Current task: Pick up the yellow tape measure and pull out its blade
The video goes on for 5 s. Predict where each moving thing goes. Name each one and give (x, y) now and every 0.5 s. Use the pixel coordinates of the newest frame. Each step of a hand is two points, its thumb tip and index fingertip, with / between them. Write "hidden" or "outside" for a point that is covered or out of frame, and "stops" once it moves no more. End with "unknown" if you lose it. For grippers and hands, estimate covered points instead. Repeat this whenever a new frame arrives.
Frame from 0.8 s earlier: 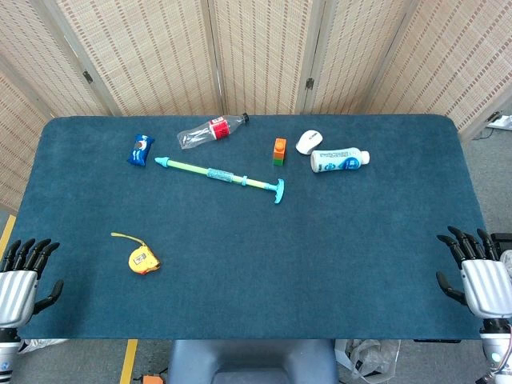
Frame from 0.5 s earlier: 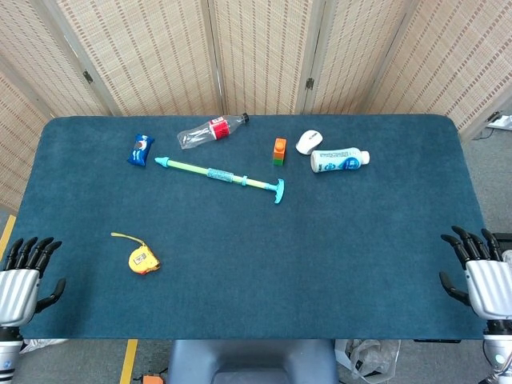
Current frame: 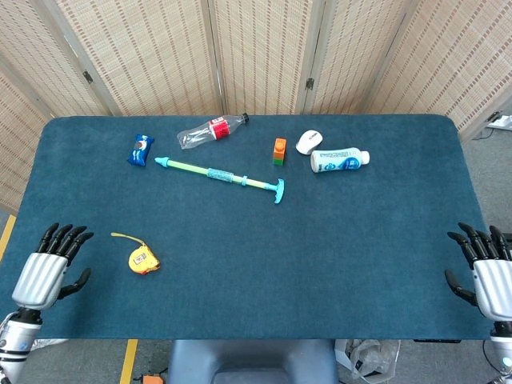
yellow tape measure: (143, 260) (143, 260) (143, 260) (144, 262) (139, 263) (139, 263) (139, 263) (142, 261) (153, 253) (180, 238) (204, 236)
left robot hand: (89, 270)/(93, 234) (129, 272)/(149, 238) (144, 274)/(166, 248) (138, 274)/(157, 248) (125, 274)/(141, 250) (126, 278)/(142, 245) (129, 277)/(143, 245) (133, 274)/(145, 246) (145, 266)/(155, 238) (171, 252)/(183, 222) (194, 250)/(209, 220)
right robot hand: (446, 270)/(448, 234) (450, 272)/(452, 234) (453, 274)/(455, 236) (454, 274)/(456, 236) (446, 272)/(448, 234) (448, 274)/(450, 236) (449, 275)/(451, 238) (448, 276)/(450, 238) (424, 273)/(422, 235) (362, 259)/(354, 229) (304, 245)/(295, 224)

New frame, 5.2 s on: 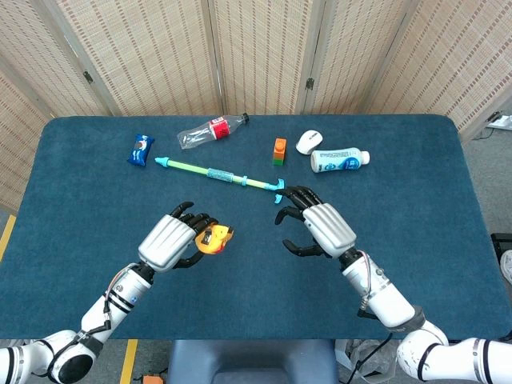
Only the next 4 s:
yellow tape measure: (213, 239) (222, 244) (226, 246) (227, 246) (226, 245) (224, 244) (216, 241) (198, 237) (178, 233)
left robot hand: (202, 252)/(218, 222) (212, 257)/(227, 227) (215, 258)/(230, 229) (216, 258)/(232, 229) (216, 257)/(232, 228) (213, 256)/(229, 227) (206, 254)/(221, 224) (189, 251)/(202, 221) (169, 247)/(181, 218)
right robot hand: (284, 241)/(276, 223) (259, 244)/(252, 228) (252, 242)/(246, 228) (246, 243)/(242, 231) (244, 242)/(240, 233) (245, 242)/(243, 234) (250, 241)/(252, 236) (265, 239)/(266, 234) (294, 239)/(295, 233)

